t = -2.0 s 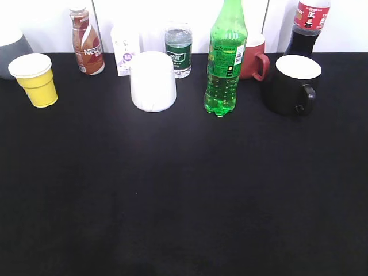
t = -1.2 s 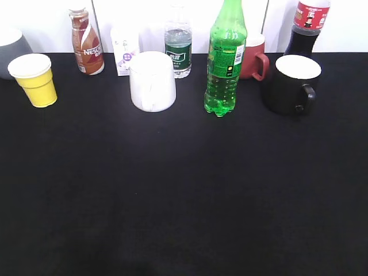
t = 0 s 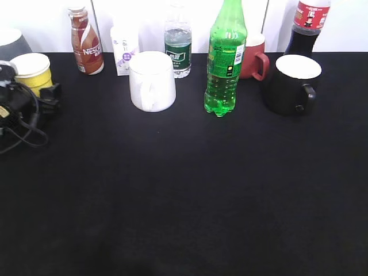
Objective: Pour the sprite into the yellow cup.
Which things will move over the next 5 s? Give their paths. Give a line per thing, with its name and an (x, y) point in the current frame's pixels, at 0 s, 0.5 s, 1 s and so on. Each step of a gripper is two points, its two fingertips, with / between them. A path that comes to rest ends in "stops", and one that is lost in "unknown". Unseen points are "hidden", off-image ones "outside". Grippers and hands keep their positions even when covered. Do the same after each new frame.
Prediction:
yellow paper cup: (35, 80) (39, 76) (35, 73) (54, 83) (54, 83) (54, 83) (57, 85) (97, 107) (111, 126) (114, 133) (114, 134)
green Sprite bottle: (225, 59) (225, 59) (225, 59) (225, 59) (225, 59) (225, 59) (223, 57) (216, 56) (194, 74) (198, 76) (199, 73)
robot's left gripper: (27, 88)/(58, 90) (41, 79)/(60, 82) (46, 75)/(66, 85) (68, 83)/(86, 95) (68, 83)/(86, 95) (68, 84)/(87, 95) (69, 84)/(87, 95) (120, 107)/(135, 123) (121, 128)/(136, 146) (124, 132)/(137, 151) (123, 133)/(137, 152)
robot's right gripper: outside outside outside (263, 82)/(299, 78) (208, 74)/(243, 73) (203, 73)/(234, 73) (206, 70)/(228, 69) (199, 76)/(221, 61) (204, 80)/(214, 54) (213, 73)/(218, 47) (215, 66)/(220, 40)

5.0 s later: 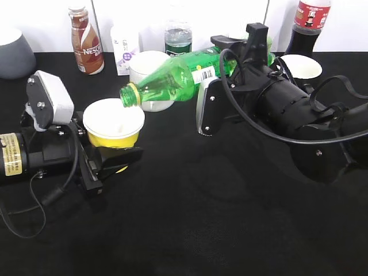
yellow paper cup: (114, 135) (113, 135) (89, 115) (64, 95) (39, 75) (38, 79) stops
green Sprite bottle: (200, 73) (200, 73) (209, 63) (219, 54) (228, 45) (236, 43) (233, 46) (219, 54) (216, 56) stops
robot's left gripper: (123, 133)/(137, 152) (123, 134)/(137, 153) (123, 121)/(138, 138) (44, 73)/(67, 78) (40, 78)/(60, 80) (37, 91)/(65, 94) outside/(20, 106) outside outside outside outside
robot's right gripper: (215, 66)/(219, 40) (215, 65)/(219, 39) (207, 64)/(225, 41) (204, 56)/(228, 51) (204, 56)/(228, 50) (207, 53)/(231, 48) (205, 63)/(227, 62) (195, 67)/(225, 63) (203, 84)/(235, 79) (247, 152)/(283, 141) outside

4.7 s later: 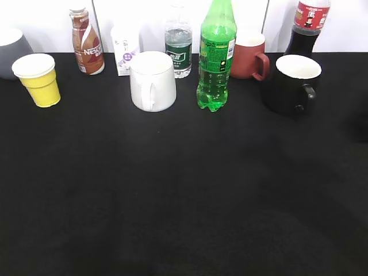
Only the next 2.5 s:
robot's right gripper: (351, 128)/outside outside stops

